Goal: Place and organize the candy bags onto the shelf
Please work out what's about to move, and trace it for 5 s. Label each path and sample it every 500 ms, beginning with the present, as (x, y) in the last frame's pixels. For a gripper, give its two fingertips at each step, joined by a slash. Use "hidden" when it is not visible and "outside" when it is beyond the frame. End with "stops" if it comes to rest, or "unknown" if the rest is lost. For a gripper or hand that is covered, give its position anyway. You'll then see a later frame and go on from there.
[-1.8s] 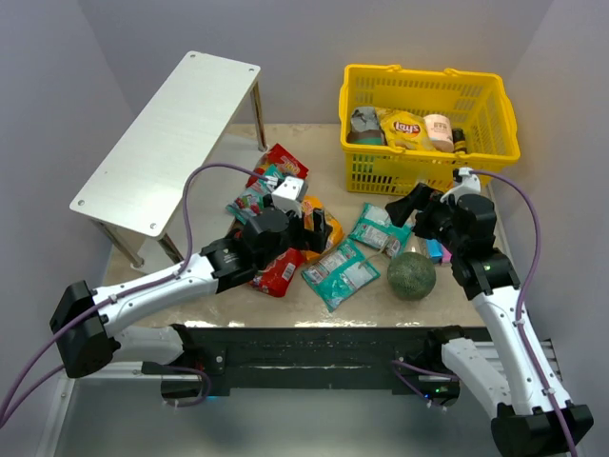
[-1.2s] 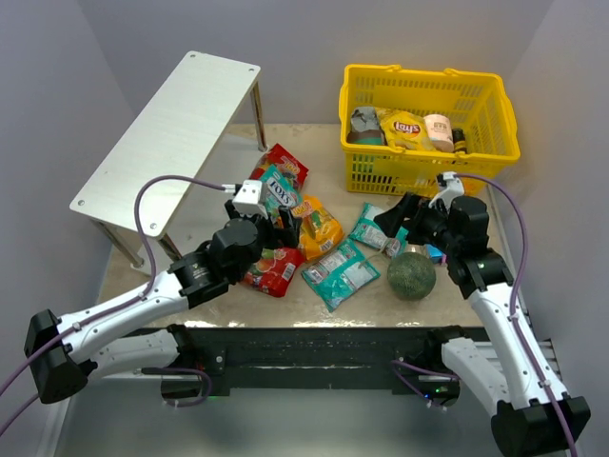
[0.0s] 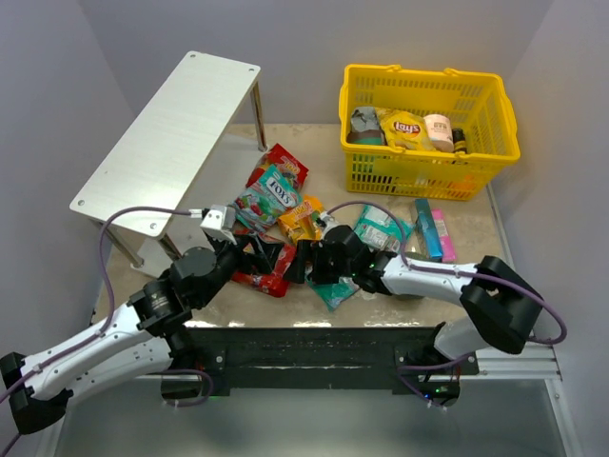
red candy bag: (264, 262) (264, 262) (260, 260) (254, 243) (239, 239) (215, 236) (192, 236) (183, 238) stops
robot's left gripper: (253, 237)/(283, 243) (264, 236)/(290, 253) (268, 227)/(290, 252) (251, 213)/(270, 247) (222, 202)/(245, 234) (203, 196)/(229, 224) (193, 196)/(220, 222) (192, 197)/(220, 221) (190, 196)/(219, 219) (189, 196)/(218, 218) (224, 197)/(255, 220)
robot's right gripper: (284, 277)/(307, 277) (270, 266)/(291, 272) (279, 266)/(279, 267) (272, 240)/(272, 241) (252, 222)/(253, 222) (220, 231)/(220, 231) (204, 233)/(204, 233) (202, 239)/(203, 239) (198, 241)/(205, 243) (214, 234)/(237, 238) (256, 206)/(282, 206)

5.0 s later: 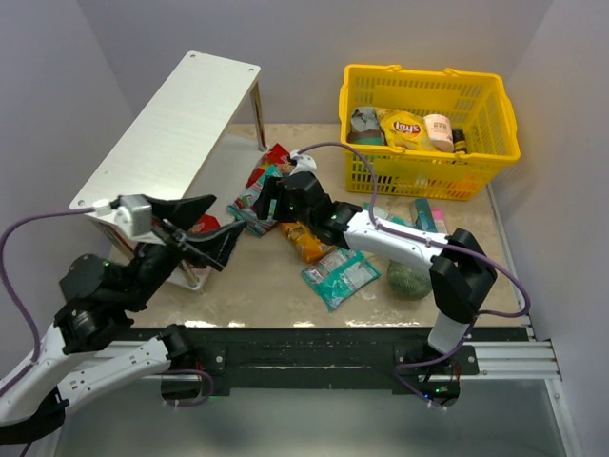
orange candy bag: (311, 228) (311, 228) (311, 228) (310, 228) (322, 228) (347, 230) (332, 243) (323, 251) (323, 251) (323, 248) (303, 206)
teal Fox's candy bag: (265, 198) (265, 198) (265, 198) (265, 198) (268, 205) (280, 223) (280, 225) (281, 227) stops
robot's left gripper: (218, 197)/(248, 220) (266, 215)/(295, 237) (276, 235)/(303, 254) (274, 229)/(301, 249) (270, 228)/(297, 248) (271, 228)/(299, 247) (267, 226)/(295, 245) (273, 229)/(301, 247) (273, 229)/(301, 247) (268, 231)/(296, 248) (251, 214)/(277, 243)
robot's right gripper: (255, 206)/(280, 206) (286, 189)/(311, 185) (328, 215)/(355, 220) (321, 230)/(341, 242) (324, 235)/(324, 235) (357, 222)/(357, 222) (328, 232)/(328, 232) (330, 261)/(352, 263) (327, 261)/(349, 271) (332, 257)/(333, 258) (313, 210)/(314, 210)

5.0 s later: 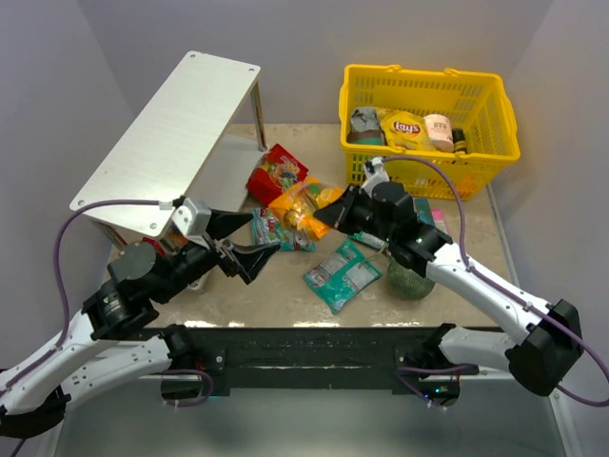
orange candy bag: (304, 207) (271, 199) (238, 191) (204, 184) (203, 188) stops
robot's left gripper: (254, 216)/(280, 244) (207, 205)/(237, 232) (196, 209)/(227, 234) (198, 210)/(231, 232) stops
robot's right gripper: (316, 215)/(317, 215) (256, 197)/(256, 197) (218, 176)/(218, 176) (211, 185)/(211, 185) (210, 191)/(210, 191) (206, 197)/(216, 195) (216, 189)/(233, 188) (223, 191)/(229, 191) (225, 193)/(237, 193) (242, 174)/(263, 176) (278, 186)/(300, 193)

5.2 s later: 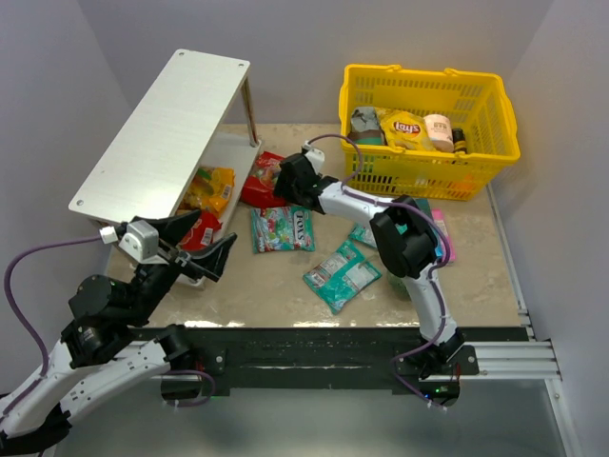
red candy bag: (271, 181) (289, 201) (312, 216) (324, 220) (324, 220) (323, 219) (319, 214) (300, 197) (250, 149) (226, 144) (228, 132)
teal Fox's candy bag: (283, 229) (287, 246) (292, 257) stops
robot's left gripper: (202, 211)/(236, 233) (210, 211)/(243, 234) (249, 214)/(278, 239) (248, 215)/(277, 241) (238, 214)/(268, 239) (234, 213)/(265, 237) (232, 213)/(263, 236) (224, 213)/(255, 237) (203, 208)/(237, 229) (159, 200)/(197, 211) (160, 201)/(199, 212)
robot's right gripper: (278, 190)/(297, 196) (295, 202)/(295, 202) (331, 222)/(332, 221) (336, 212)/(366, 217) (324, 224)/(340, 247) (325, 224)/(333, 249) (325, 225)/(327, 230) (306, 205)/(306, 205) (256, 151)/(256, 151) (234, 149)/(234, 149) (232, 131)/(232, 131)

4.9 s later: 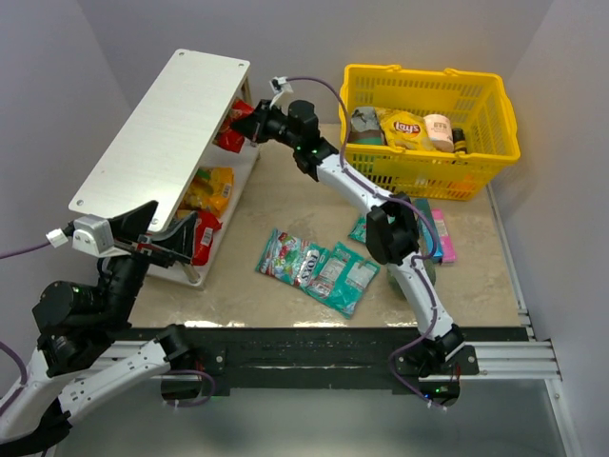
red candy bag: (229, 126) (225, 149) (225, 149) (226, 150) (227, 150) (227, 150) (229, 150) (230, 151) (230, 152) stops
robot's right gripper: (231, 126)/(232, 125) (233, 152)/(233, 152) (230, 151)/(244, 151) (239, 144)/(252, 146) (242, 152)/(249, 153) (247, 151)/(261, 154) (244, 154)/(262, 162) (240, 165)/(248, 169) (243, 166)/(243, 166) (239, 165)/(239, 165) (238, 165)/(239, 165)

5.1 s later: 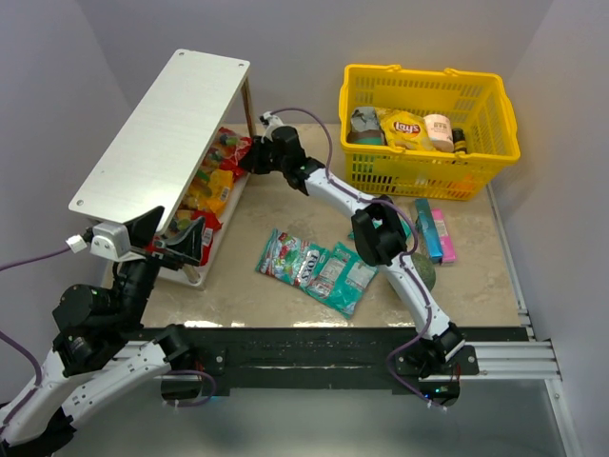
teal Fox's candy bag: (293, 260) (293, 260) (293, 260) (293, 260) (293, 260) (293, 260) (293, 260) (293, 260) (294, 260) (297, 260) (318, 237)
robot's left gripper: (164, 206)/(203, 215) (164, 205)/(203, 215) (166, 205)/(205, 215) (203, 201)/(239, 220) (260, 212)/(289, 233) (292, 243)/(317, 258) (264, 254)/(288, 256) (258, 263)/(275, 262) (258, 264)/(275, 262) (252, 268)/(269, 266) (257, 247)/(283, 251)
robot's right gripper: (240, 164)/(242, 164) (244, 155)/(245, 155) (246, 158)/(266, 160) (254, 150)/(282, 153) (309, 213)/(337, 217) (338, 257)/(365, 263) (313, 263)/(333, 265) (305, 264)/(324, 267) (302, 263)/(317, 268) (312, 266)/(312, 266) (314, 229)/(314, 229)

